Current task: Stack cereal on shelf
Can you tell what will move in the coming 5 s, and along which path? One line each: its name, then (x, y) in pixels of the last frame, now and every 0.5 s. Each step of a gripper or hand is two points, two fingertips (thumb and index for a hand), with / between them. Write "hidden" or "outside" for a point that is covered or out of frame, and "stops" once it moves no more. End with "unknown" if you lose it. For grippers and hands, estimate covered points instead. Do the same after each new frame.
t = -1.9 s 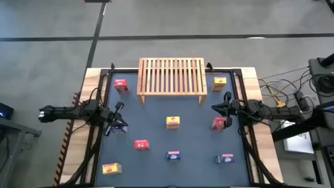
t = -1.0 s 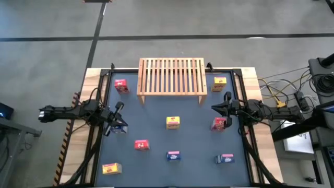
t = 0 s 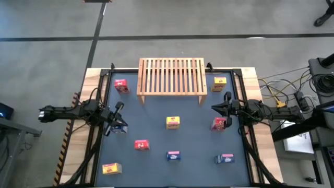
robot's left gripper: (128, 126)/(128, 126) (128, 126)/(128, 126) (128, 126)/(128, 126) (128, 126)/(128, 126) (128, 126)/(128, 126) (129, 123)/(129, 123) (121, 114)/(121, 114) (112, 101)/(112, 101) (117, 97)/(117, 97) (124, 100)/(124, 100) (118, 109)/(118, 109)

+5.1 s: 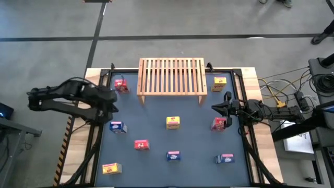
blue cereal box: (118, 127) (118, 127) (118, 127) (118, 127) (118, 127) (119, 127) (119, 127) (120, 126) (120, 126) (120, 125) (123, 121)
robot's left gripper: (118, 111)/(118, 111) (117, 119)/(118, 122) (117, 120)/(118, 131) (114, 116)/(116, 128) (115, 119)/(117, 130) (116, 120)/(118, 131) (117, 122)/(118, 129) (118, 121)/(119, 127) (118, 120)/(119, 125) (118, 121)/(120, 128) (120, 122)/(121, 127)

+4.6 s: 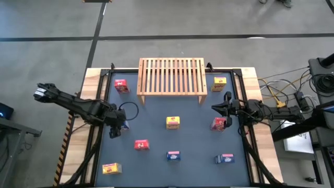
blue cereal box: (121, 125) (123, 119) (126, 113) (134, 97) (142, 81) (148, 68) stops
robot's left gripper: (119, 121)/(120, 128) (120, 122)/(120, 126) (122, 110)/(122, 114) (129, 84)/(129, 89) (139, 65)/(138, 70) (148, 63)/(148, 67) (147, 63)/(146, 70) (144, 60)/(144, 68) (133, 63)/(133, 71) (135, 66)/(138, 75) (135, 66)/(138, 74)

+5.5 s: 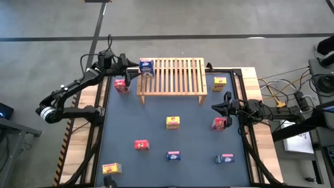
blue cereal box: (147, 68) (147, 68) (147, 66) (145, 62) (145, 58) (148, 58) stops
human hand: outside (115, 187)/(115, 183) (114, 186)/(114, 182) (112, 184)/(112, 178) (113, 181)/(111, 174) (119, 176)/(117, 169) (116, 177)/(115, 170) (112, 179)/(111, 173) (109, 182)/(107, 175) (106, 186)/(106, 180) (111, 184)/(110, 177)
robot's left gripper: (139, 66)/(141, 73) (144, 67)/(145, 74) (145, 68)/(145, 72) (142, 61)/(143, 66) (142, 57)/(143, 61) (146, 59)/(147, 63) (144, 59)/(146, 63) (144, 59)/(146, 65) (141, 60)/(143, 67) (134, 62)/(136, 70) (139, 62)/(141, 69)

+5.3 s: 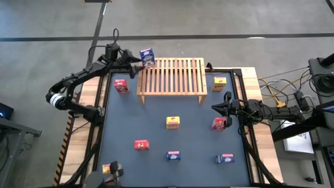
human hand: (114, 182)/(113, 176) (114, 181)/(113, 175) (114, 180)/(112, 174) (105, 186)/(104, 181) outside outside outside outside outside outside outside
robot's left gripper: (142, 61)/(144, 68) (142, 60)/(145, 66) (142, 59)/(145, 65) (137, 65)/(140, 71) (127, 68)/(130, 76) (129, 77)/(130, 86) (137, 88)/(137, 96) (142, 91)/(142, 98) (145, 96)/(144, 104) stops
robot's right gripper: (211, 108)/(211, 108) (211, 108)/(211, 108) (211, 108)/(211, 108) (211, 108)/(211, 108) (211, 108)/(211, 108) (211, 108)/(211, 108) (211, 108)/(211, 108) (211, 107)/(211, 107) (217, 109)/(217, 108) (206, 123)/(206, 122) (211, 145)/(211, 144)

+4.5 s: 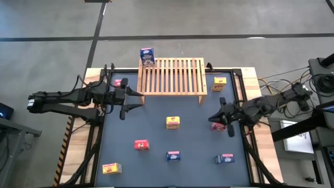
robot's left gripper: (143, 96)/(143, 104) (142, 96)/(142, 104) (147, 98)/(147, 105) (147, 98)/(147, 106) (140, 95)/(140, 103) (129, 97)/(129, 105) (126, 99)/(126, 107) (128, 103)/(128, 110) stops
robot's right gripper: (206, 123)/(206, 122) (211, 145)/(211, 144) (212, 154)/(211, 149) (223, 159)/(222, 152) (226, 161)/(225, 155) (226, 161)/(225, 156) (231, 164)/(229, 159) (237, 168)/(235, 163) (235, 165)/(234, 160) (232, 160)/(231, 155) (232, 158)/(231, 154)

